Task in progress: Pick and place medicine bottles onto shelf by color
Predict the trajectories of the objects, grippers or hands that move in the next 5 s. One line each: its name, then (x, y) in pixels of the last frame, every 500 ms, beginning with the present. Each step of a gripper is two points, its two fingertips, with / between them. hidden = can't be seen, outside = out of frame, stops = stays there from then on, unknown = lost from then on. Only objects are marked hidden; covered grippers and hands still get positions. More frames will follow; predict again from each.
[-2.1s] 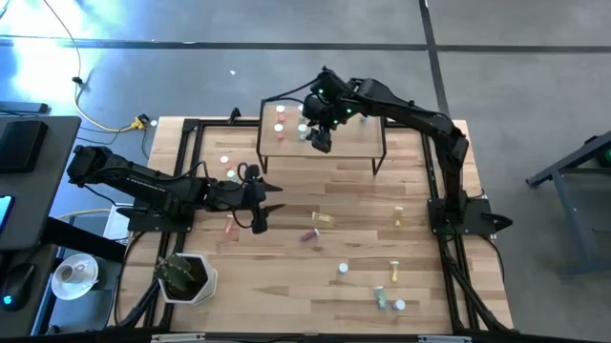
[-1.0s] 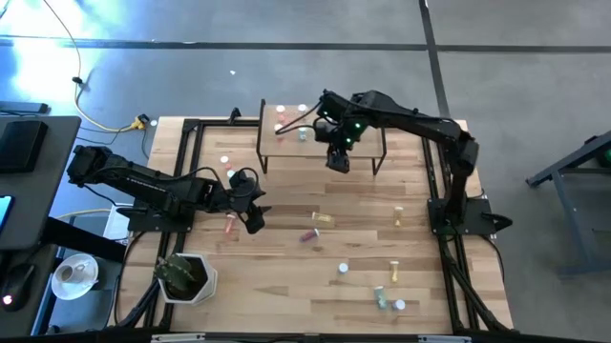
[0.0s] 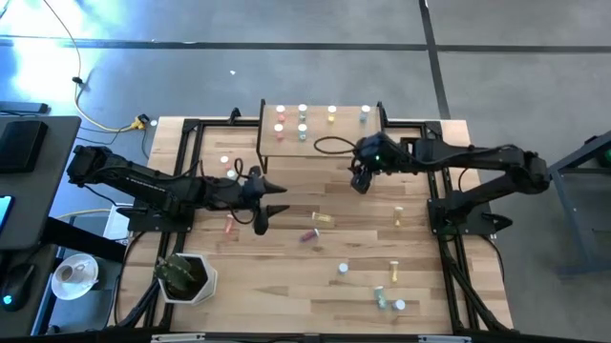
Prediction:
purple bottle with white cap: (309, 235) (309, 235) (309, 235) (309, 235) (309, 235) (309, 235) (309, 235) (309, 236) (312, 239) (325, 229) (337, 217)
robot's left gripper: (287, 191)/(290, 206) (295, 195)/(297, 211) (301, 215)/(302, 230) (308, 223)/(309, 238) (305, 228)/(307, 242) (306, 232)/(308, 245) (305, 234)/(307, 244) (307, 235)/(308, 241) (311, 238)/(312, 243) (336, 229)/(336, 235) (348, 216)/(348, 222)
robot's right gripper: (348, 169)/(355, 158) (351, 164)/(360, 154) (351, 171)/(359, 161) (352, 172)/(360, 161) (353, 172)/(361, 162) (353, 172)/(362, 162) (353, 172)/(362, 162) (350, 178)/(358, 167) (346, 180)/(352, 168) (346, 185)/(349, 171) (350, 203)/(348, 188)

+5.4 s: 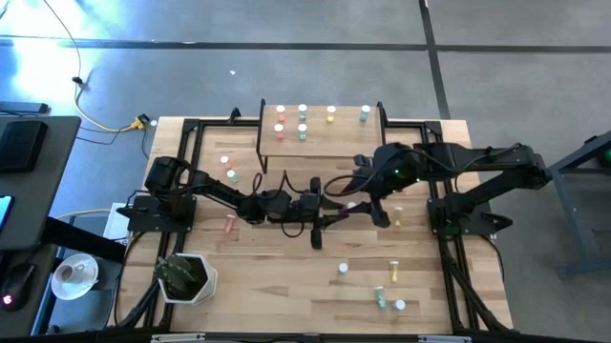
purple bottle with white cap: (347, 208) (347, 206) (345, 197) (344, 196) (344, 194) (345, 193) (345, 192) (350, 190) (356, 182) (361, 167) (365, 151)
robot's left gripper: (349, 209)/(349, 215) (349, 203)/(349, 210) (348, 196)/(349, 203) (347, 195)/(348, 201) (348, 192)/(349, 199) (348, 192)/(349, 199) (348, 192)/(349, 199) (347, 185)/(350, 199) (345, 182)/(350, 197) (338, 172)/(346, 187) (333, 179)/(336, 195)
robot's right gripper: (344, 212)/(340, 196) (341, 201)/(338, 185) (348, 201)/(345, 185) (347, 203)/(344, 187) (345, 202)/(342, 186) (345, 198)/(344, 189) (345, 198)/(344, 190) (346, 196)/(345, 188) (350, 187)/(351, 179) (355, 177)/(356, 169) (364, 136)/(367, 129)

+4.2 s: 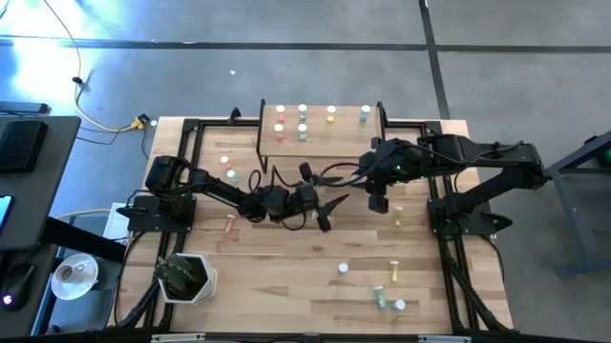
purple bottle with white cap: (358, 178) (363, 159) (366, 146) (368, 135) (370, 124) (370, 125) (369, 127) (368, 128) hidden hidden hidden
robot's left gripper: (344, 179)/(350, 195) (336, 174)/(343, 189) (328, 180)/(330, 196) (318, 182)/(320, 198) (310, 188)/(312, 202) (304, 193)/(306, 207) stops
robot's right gripper: (352, 185)/(353, 177) (357, 165)/(359, 157) (372, 115)/(376, 107) (372, 111)/(375, 105) (367, 124)/(371, 119) (361, 127)/(364, 123) (362, 126)/(366, 122) (359, 133)/(363, 129) stops

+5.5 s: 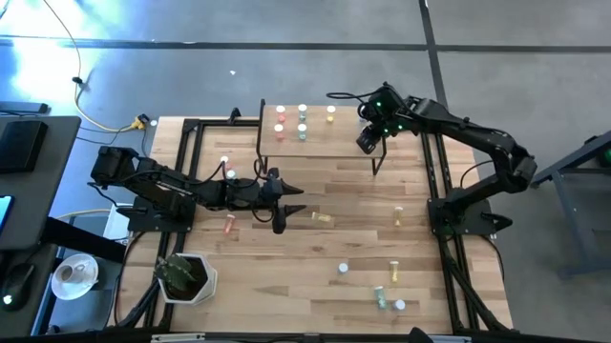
robot's left gripper: (304, 193)/(306, 207) (304, 193)/(306, 207) (304, 193)/(306, 207) (303, 199)/(305, 213) (303, 211)/(303, 225) (299, 232)/(297, 247) (275, 204)/(277, 218) (235, 169)/(244, 178) (229, 168)/(240, 173) (267, 184)/(274, 195) (294, 196)/(298, 209)
robot's right gripper: (361, 136)/(366, 130) (360, 130)/(367, 123) (363, 125)/(370, 118) (363, 146)/(369, 137) (362, 187)/(366, 178) (365, 221)/(369, 211) (366, 227)/(369, 217) (365, 224)/(369, 214) stops

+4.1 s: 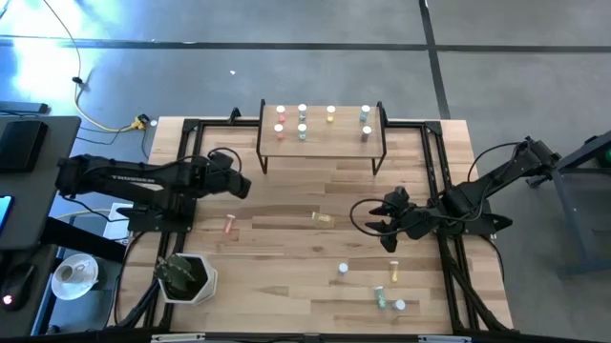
robot's left gripper: (229, 170)/(241, 175) (275, 186)/(281, 198) (298, 197)/(301, 211) (314, 204)/(316, 218) (317, 204)/(318, 217) (314, 207)/(316, 220) (315, 211)/(316, 224) (318, 214)/(318, 226) stops

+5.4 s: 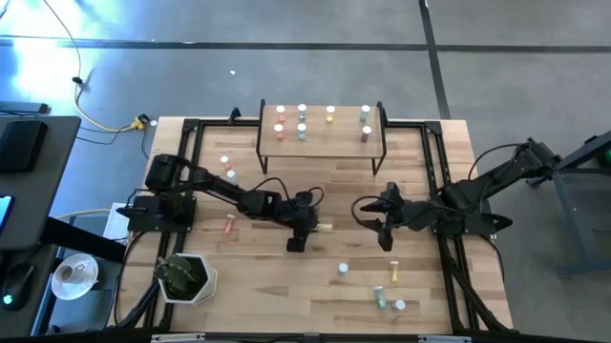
yellow bottle with white cap: (323, 227) (325, 227) (327, 228) (326, 230) (330, 228) (329, 227) (330, 229) hidden hidden hidden (330, 216)
robot's left gripper: (318, 224)/(317, 231) (319, 226)/(317, 233) (322, 223)/(320, 230) (328, 225)/(325, 231) (328, 223)/(324, 227) (330, 224)/(326, 227) (335, 225)/(331, 227) (338, 221)/(334, 222) (340, 216)/(336, 217) (341, 217)/(336, 218) (336, 202)/(332, 209)
robot's right gripper: (357, 222)/(359, 210) (352, 222)/(352, 211) (345, 226)/(346, 215) (341, 223)/(342, 213) (339, 228)/(338, 219) (340, 229)/(339, 221) (342, 232)/(341, 225) stops

